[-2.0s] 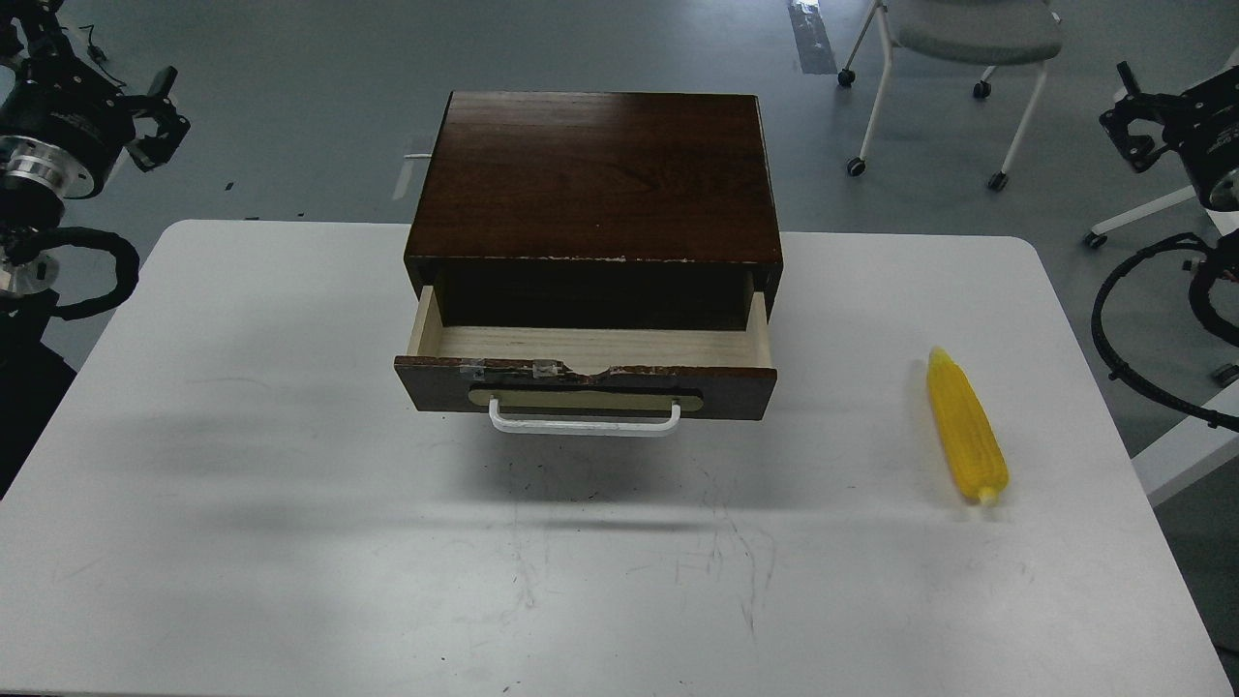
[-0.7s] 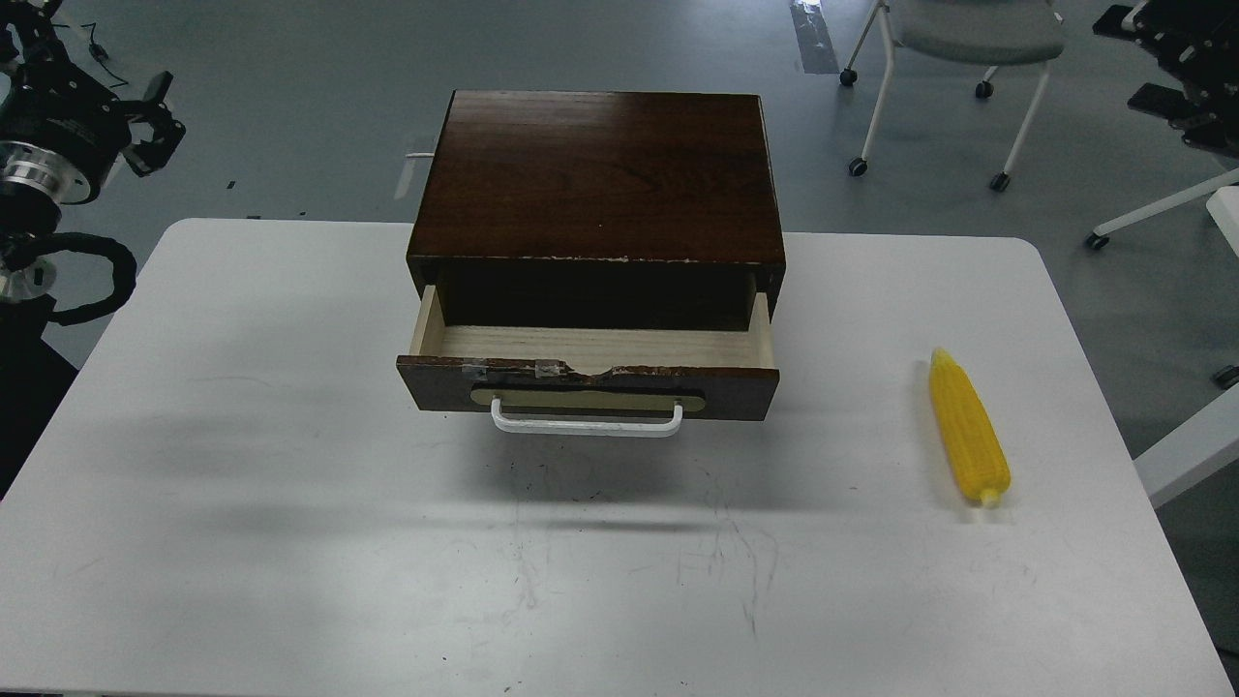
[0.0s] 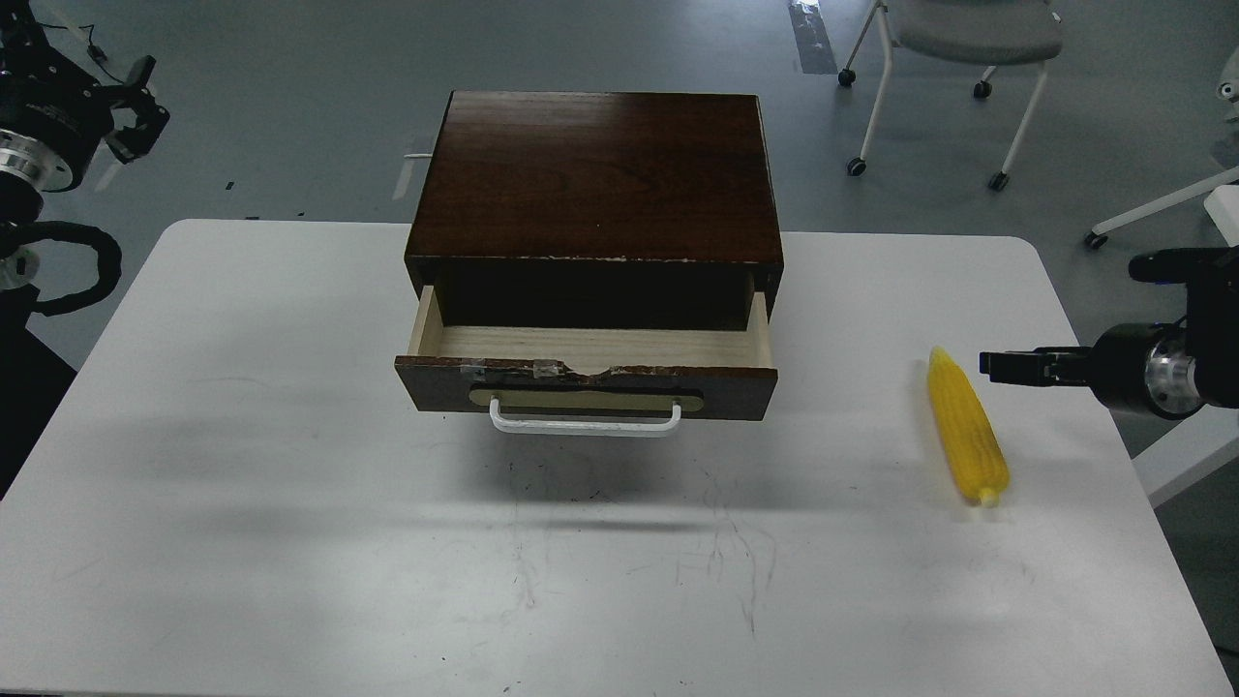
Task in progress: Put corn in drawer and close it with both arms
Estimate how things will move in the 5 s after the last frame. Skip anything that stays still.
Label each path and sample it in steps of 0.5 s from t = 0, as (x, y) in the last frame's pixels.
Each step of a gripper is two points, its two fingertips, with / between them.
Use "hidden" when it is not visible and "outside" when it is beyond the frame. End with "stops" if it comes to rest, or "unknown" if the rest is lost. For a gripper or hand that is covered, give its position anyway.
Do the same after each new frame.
yellow corn cob: (968, 428) (949, 428) (947, 430) (991, 335) (878, 80) (763, 191) (647, 311) (619, 312) (598, 316) stops
robot's left gripper: outside/(123, 49) outside/(91, 53) outside/(63, 65) outside/(43, 66) outside/(26, 70) outside outside outside outside outside outside
robot's right gripper: (979, 367)/(1053, 366) (928, 398)/(995, 396) (911, 419)/(938, 418) (968, 312)/(968, 312) (839, 72)/(839, 72) (645, 235)/(645, 235) (638, 341)/(641, 302) (616, 356)/(621, 294) (611, 305)/(626, 222) outside outside

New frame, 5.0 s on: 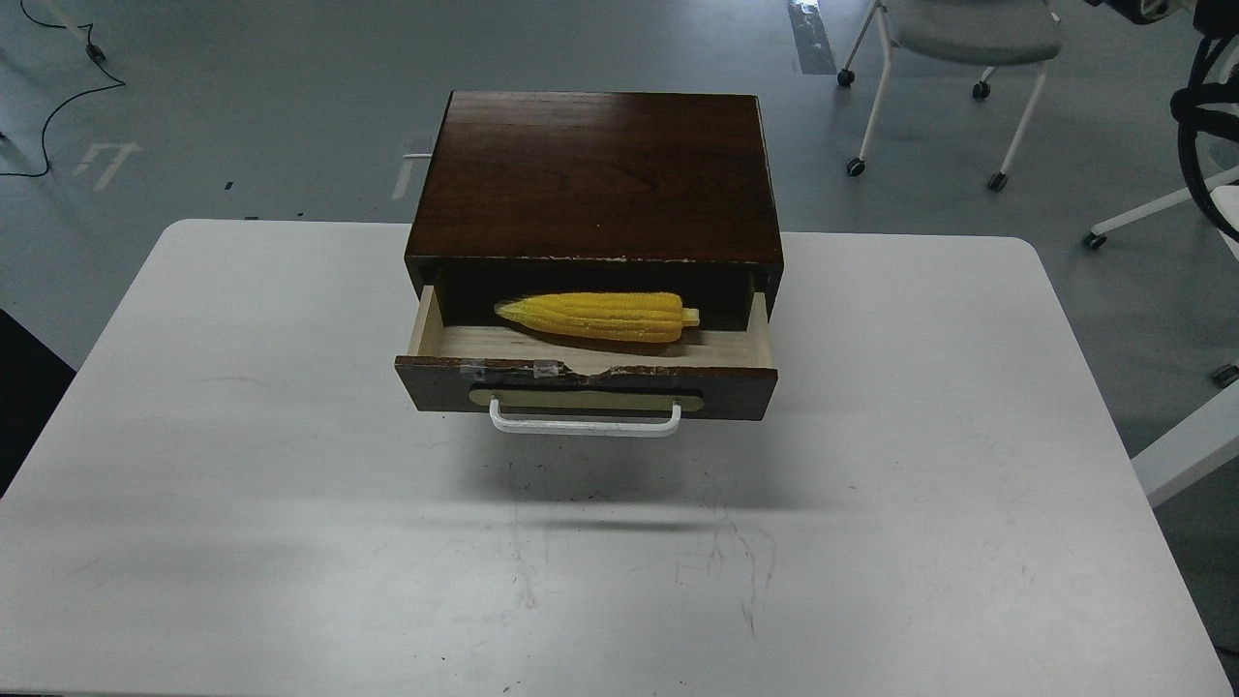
yellow corn cob: (598, 316) (598, 316) (598, 316) (598, 316) (598, 316) (598, 313) (595, 294) (596, 277) hidden hidden hidden
wooden drawer with white handle: (589, 352) (589, 352) (589, 352) (589, 352) (589, 352) (588, 350) (587, 333) (588, 317) (590, 301) (594, 289) (594, 283)
robot's left gripper: outside outside (664, 243)/(664, 243) (630, 416)/(630, 416) (591, 445)/(591, 445) (564, 421)/(564, 421) (540, 394)/(540, 394) (519, 378)/(519, 378) (512, 358)/(512, 358) (510, 343)/(510, 343) (536, 342)/(536, 342)
robot's right gripper: outside outside/(1106, 19) outside/(1171, 59) (1234, 127)/(1125, 174) (1235, 136)/(1127, 181) (1236, 125)/(1127, 172) stops

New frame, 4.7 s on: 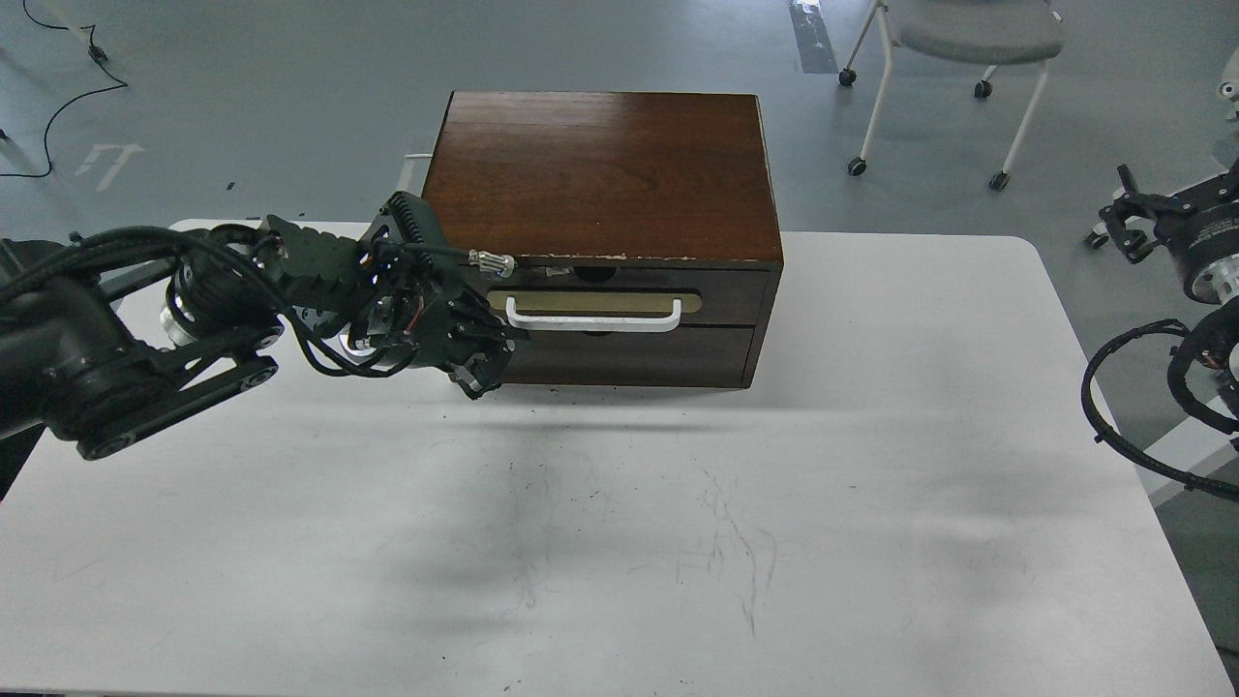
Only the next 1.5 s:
robot's left gripper: (517, 332)/(517, 332) (542, 372)/(542, 372) (502, 247)/(462, 247) outside/(119, 72)
robot's right gripper: outside/(1130, 167) outside/(1132, 167) outside/(1134, 160) outside/(1135, 142)

